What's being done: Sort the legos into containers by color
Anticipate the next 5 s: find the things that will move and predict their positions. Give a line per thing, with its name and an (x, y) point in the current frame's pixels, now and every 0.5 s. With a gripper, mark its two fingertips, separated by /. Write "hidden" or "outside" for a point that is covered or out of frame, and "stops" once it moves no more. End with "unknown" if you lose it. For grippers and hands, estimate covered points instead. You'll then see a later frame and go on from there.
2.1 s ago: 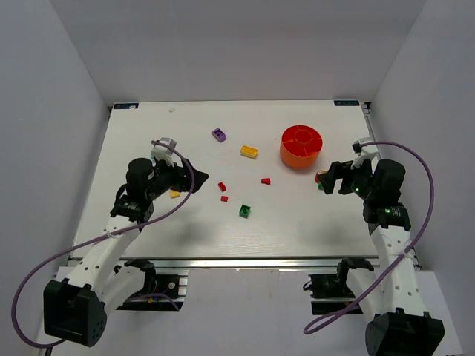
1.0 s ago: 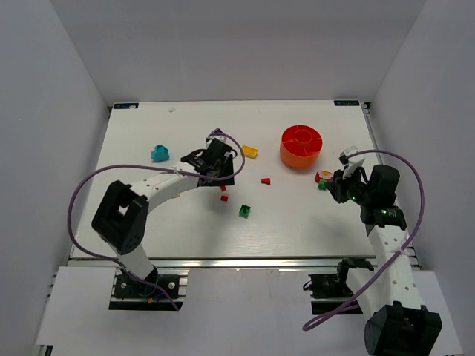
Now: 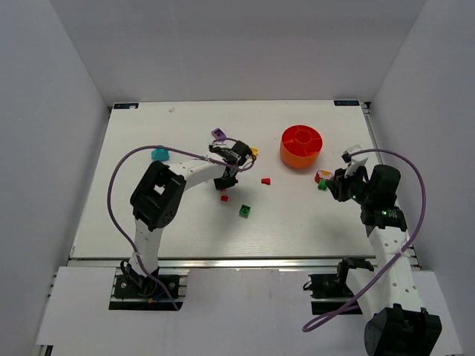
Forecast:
red curved lego: (222, 186) hidden (302, 126) hidden hidden hidden hidden hidden hidden hidden hidden
robot's left gripper: (220, 188)/(223, 187) (258, 159)/(261, 160) (301, 126)/(303, 128) (306, 125)/(309, 127) (303, 126)/(310, 131) (290, 133)/(294, 134) (192, 165)/(213, 169) (176, 176)/(198, 180) (177, 176)/(199, 180) (187, 178)/(208, 184) (202, 191)/(220, 199)
robot's right gripper: (326, 181)/(330, 180) (326, 181)/(329, 180) (325, 181)/(328, 180) (324, 181)/(327, 179) (323, 181)/(328, 179) (306, 195)/(313, 185) (264, 191)/(272, 174) (261, 182)/(269, 171) (263, 185)/(267, 178) (265, 183)/(266, 180) (289, 125)/(291, 123)

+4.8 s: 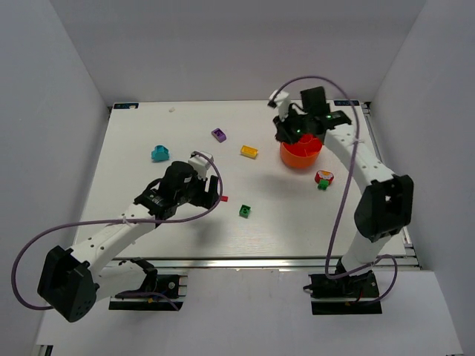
robot's left gripper: (200, 189)/(219, 197) (205, 194)/(223, 203) (206, 197)/(224, 205) (212, 201)/(220, 204) (217, 197)/(228, 200) (216, 196)/(228, 199) (220, 198)/(228, 200) (228, 190)/(234, 192) (287, 123)/(292, 125) (302, 128)/(307, 130) (303, 127)/(308, 129)
robot's right gripper: (277, 139)/(279, 137) (303, 129)/(306, 128) (302, 133)/(306, 131) (305, 137)/(305, 137) (302, 156)/(307, 151) (306, 156)/(310, 151) (309, 157)/(313, 152) (311, 156)/(314, 153) (323, 148)/(323, 148) (330, 148)/(330, 148) (333, 148)/(333, 148)

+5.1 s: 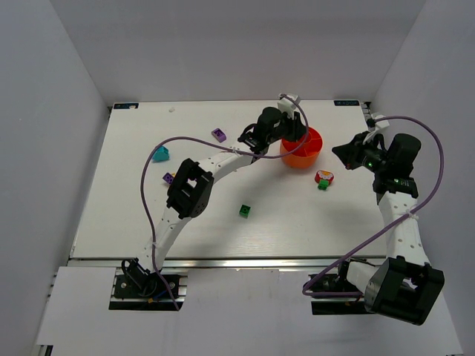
rounded red lego with flower print: (324, 177) (324, 177) (324, 177) (324, 177) (324, 177) (323, 177) (322, 177) (322, 176) (320, 174) (304, 159) (297, 144)
bright green lego: (323, 185) (323, 185) (323, 185) (323, 185) (323, 185) (322, 185) (321, 185) (321, 185) (321, 182) (301, 166) (291, 152)
robot's left gripper: (302, 128)/(307, 130) (300, 132)/(306, 135) (299, 131)/(308, 136) (270, 128)/(281, 133) (203, 182)/(223, 191) (201, 179)/(221, 189) (201, 180)/(221, 189) (201, 180)/(221, 189) (221, 183)/(238, 196) (266, 182)/(278, 191) (280, 153)/(298, 160)
robot's right gripper: (333, 148)/(333, 148) (335, 148)/(335, 148) (333, 149)/(335, 148) (326, 167)/(337, 159) (324, 173)/(339, 168) (314, 175)/(334, 176) (313, 175)/(333, 180) (315, 175)/(331, 180) (312, 171)/(328, 174) (291, 154)/(303, 155) (286, 136)/(296, 142)

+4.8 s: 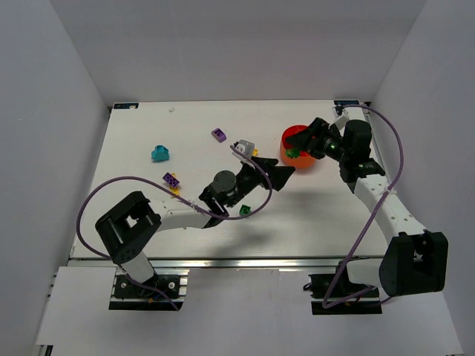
rounded red lego with flower print: (298, 145) (294, 142) (294, 141) (294, 140) (294, 140) (294, 140) (294, 140) (298, 139) (305, 137) (309, 128) (302, 132)
bright green lego: (292, 153) (288, 149) (288, 148) (289, 148) (289, 148) (288, 147) (288, 148) (284, 153) (278, 156) (271, 156) (257, 164)
robot's left gripper: (279, 160)/(295, 167) (278, 147)/(298, 152) (282, 148)/(295, 151) (287, 150)/(295, 151) (283, 149)/(295, 151) (281, 146)/(296, 148) (287, 145)/(296, 146) (284, 151)/(293, 153) (279, 157)/(288, 159) (269, 155)/(277, 158) (257, 164)/(264, 168)
robot's right gripper: (286, 139)/(296, 144) (284, 135)/(293, 142) (284, 134)/(293, 142) (287, 134)/(296, 142) (288, 134)/(297, 141) (288, 134)/(297, 141) (288, 134)/(297, 141) (288, 137)/(297, 145) (299, 131)/(311, 137) (304, 124)/(318, 124) (295, 130)/(307, 126)

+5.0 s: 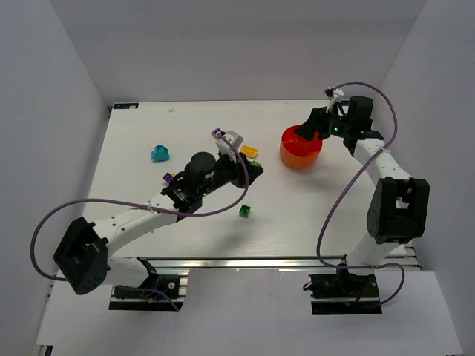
bright green lego: (255, 165) (238, 179) (235, 179) (235, 179) (235, 179) (235, 181) (246, 177) hidden hidden hidden hidden
robot's left gripper: (256, 165)/(263, 169) (239, 179)/(246, 184) (236, 179)/(244, 184) (236, 178)/(243, 184) (236, 178)/(243, 184) (236, 179)/(243, 184) (242, 178)/(250, 183) (282, 156)/(289, 159) (291, 147)/(297, 150) (293, 138)/(300, 143) (291, 142)/(299, 147)
robot's right gripper: (295, 131)/(306, 127) (292, 132)/(303, 130) (298, 130)/(310, 128) (299, 130)/(310, 129) (299, 131)/(310, 129) (298, 131)/(311, 129) (313, 122)/(317, 121) (326, 135)/(326, 135) (335, 145)/(335, 145) stops

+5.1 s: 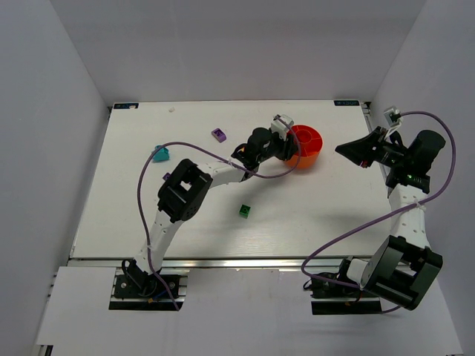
robot's left gripper: (291, 142)/(299, 147) (294, 142)/(294, 142) (206, 141)/(224, 145) (163, 172)/(188, 173) stops
robot's right gripper: (336, 147)/(337, 146) (332, 154)/(334, 150) (268, 194)/(275, 180) (245, 210)/(254, 192) (242, 217)/(248, 203) (248, 207)/(251, 200) (278, 156)/(284, 149) (291, 145)/(295, 137) (291, 145)/(293, 137) (292, 146)/(295, 139) (293, 148)/(297, 136)

